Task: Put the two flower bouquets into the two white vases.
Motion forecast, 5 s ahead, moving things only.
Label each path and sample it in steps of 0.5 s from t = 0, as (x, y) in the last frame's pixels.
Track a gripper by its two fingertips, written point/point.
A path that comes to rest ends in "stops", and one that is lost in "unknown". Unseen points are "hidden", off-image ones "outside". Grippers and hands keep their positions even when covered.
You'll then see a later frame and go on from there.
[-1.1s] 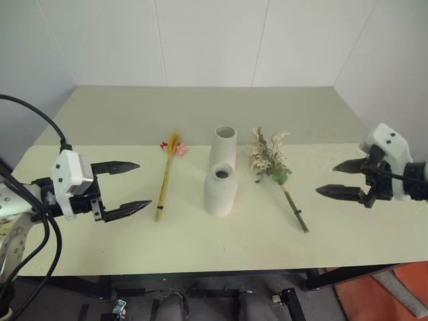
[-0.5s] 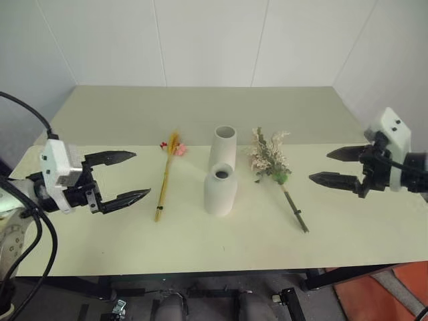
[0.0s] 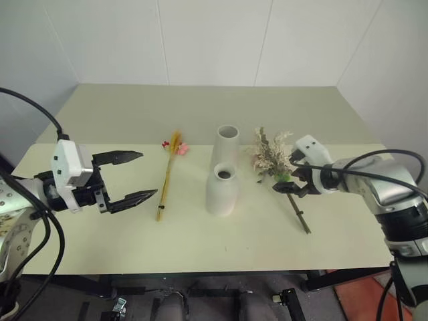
cream dried flower bouquet: (277, 171) (288, 118) (301, 53) (292, 29) (253, 43) (232, 61) (221, 79) (213, 94) stops
yellow wheat bouquet with pink flowers: (169, 171) (169, 171) (168, 172) (167, 172) (164, 173) (164, 173) (166, 172) (168, 172) (170, 171) (173, 171) (155, 108)
left gripper: (143, 154)/(158, 190) (143, 156)/(158, 191) (142, 158)/(158, 193) (141, 160)/(158, 194) (142, 164)/(159, 197) (142, 162)/(160, 188) (142, 158)/(162, 172) (145, 157)/(165, 162) (159, 165)/(173, 179) (169, 174)/(176, 184) (158, 132)/(165, 146)
right gripper: (289, 173)/(272, 187) (293, 126)/(280, 134) (300, 69)/(291, 73) (281, 49)/(274, 48) (240, 71)/(235, 70) (239, 88)/(229, 91) (259, 103)/(243, 111) (278, 121)/(258, 134) (294, 149)/(281, 167) (305, 161)/(291, 180) (323, 165)/(309, 184)

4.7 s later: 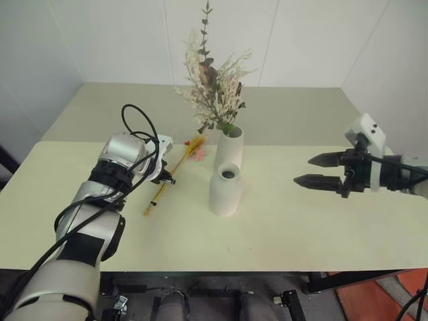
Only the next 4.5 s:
yellow wheat bouquet with pink flowers: (176, 170) (141, 67) (154, 31) (188, 47) (223, 64) (249, 93) (250, 128) (252, 129) stops
left gripper: (171, 176)/(175, 183) (150, 102)/(158, 121) (163, 36)/(167, 39) (190, 70)/(194, 73) (217, 104)/(222, 107) (238, 134)/(242, 139) (208, 148)/(214, 165) (146, 145)/(158, 173) (115, 150)/(129, 183) (121, 159)/(132, 191)
right gripper: (308, 162)/(293, 180) (333, 167)/(320, 186) (338, 172)/(331, 199) (342, 174)/(333, 201) (345, 177)/(335, 203) (348, 179)/(335, 204) (345, 179)/(331, 203) (345, 171)/(330, 197) (341, 167)/(326, 192) (334, 169)/(321, 195)

